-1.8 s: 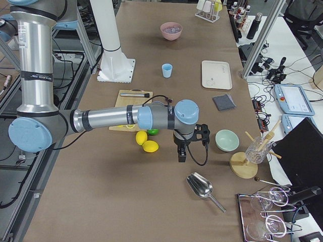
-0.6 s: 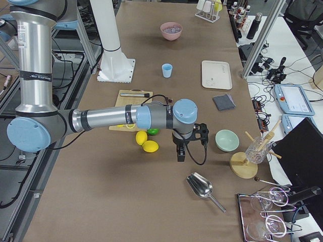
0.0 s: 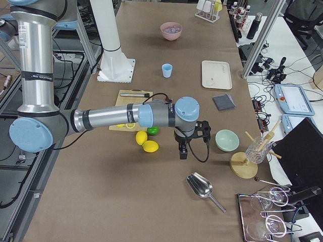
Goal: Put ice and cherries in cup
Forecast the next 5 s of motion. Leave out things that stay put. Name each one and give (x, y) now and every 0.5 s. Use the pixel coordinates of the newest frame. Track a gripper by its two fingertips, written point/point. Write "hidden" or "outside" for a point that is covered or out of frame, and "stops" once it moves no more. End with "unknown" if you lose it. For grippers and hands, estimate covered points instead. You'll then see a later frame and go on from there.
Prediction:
robot's left gripper: outside/(181, 0) outside/(182, 0) (182, 6)/(181, 9) (179, 14)/(178, 17) (178, 18)/(176, 22) (176, 24)/(173, 28) (175, 27)/(172, 30) (175, 29)/(172, 33) stops

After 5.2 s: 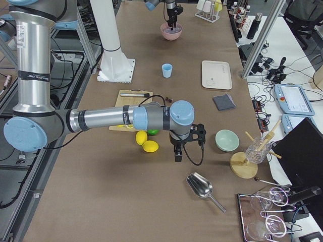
clear ice cube: (173, 30) (173, 30) (173, 29) (175, 25) (177, 28) (179, 35) (180, 43) (175, 52) (170, 61) (168, 67) hidden
robot's left gripper: (174, 31)/(172, 33) (175, 31)/(172, 33) (174, 32)/(173, 33) (174, 29)/(173, 30) (180, 24)/(179, 25) (186, 28)/(186, 28) (179, 46)/(179, 47) (174, 59)/(174, 59) (169, 64)/(169, 65) stops
robot's right gripper: (177, 141)/(178, 159) (176, 142)/(177, 159) (176, 142)/(177, 159) (177, 141)/(178, 159) (178, 140)/(178, 157) (178, 136)/(180, 153) (181, 129)/(183, 146) stops

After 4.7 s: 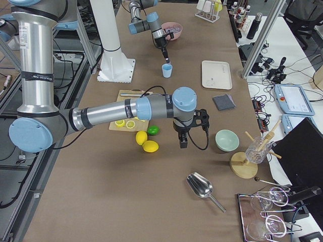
robot's left gripper: (169, 65)/(169, 65) (169, 60)/(169, 63) (169, 46)/(169, 50) (174, 28)/(173, 33) (174, 24)/(173, 29) (177, 22)/(175, 27) (180, 25)/(178, 30) (180, 27)/(178, 31) (179, 29)/(177, 33) (178, 32)/(176, 36) (176, 32)/(175, 35)
robot's right gripper: (180, 129)/(183, 145) (180, 128)/(183, 145) (181, 127)/(183, 144) (181, 126)/(184, 143) (181, 125)/(184, 142) (181, 125)/(184, 142) (181, 125)/(184, 141) (182, 124)/(185, 140) stops

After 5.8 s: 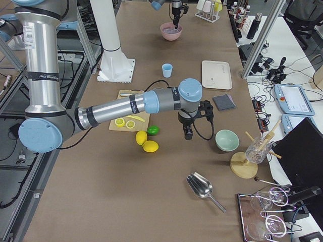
clear ice cube: (176, 29) (179, 32) (182, 35) (181, 41) (176, 52) (172, 63) hidden hidden hidden hidden hidden
robot's left gripper: (176, 31)/(176, 32) (182, 24)/(181, 25) (188, 27)/(188, 28) (176, 48)/(176, 48) (173, 58)/(173, 59) (172, 63)/(172, 64) (171, 64)/(170, 65) (169, 64)/(169, 65) (167, 62)/(166, 63) (173, 46)/(172, 48) (182, 27)/(182, 29)
robot's right gripper: (184, 121)/(187, 138) (185, 119)/(189, 135) (187, 117)/(191, 133) (188, 116)/(191, 132) (188, 116)/(191, 132) (188, 115)/(192, 131) (190, 113)/(193, 129) stops

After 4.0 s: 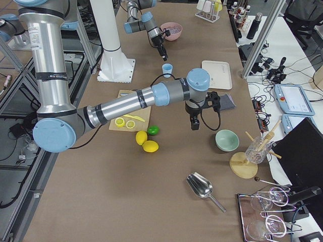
robot's left gripper: (167, 62)/(166, 63) (173, 46)/(172, 48) (182, 27)/(182, 29) (183, 19)/(182, 23) (179, 19)/(177, 24) (176, 23)/(174, 28) (174, 26)/(170, 31) (175, 28)/(170, 33) (176, 33)/(172, 37) stops

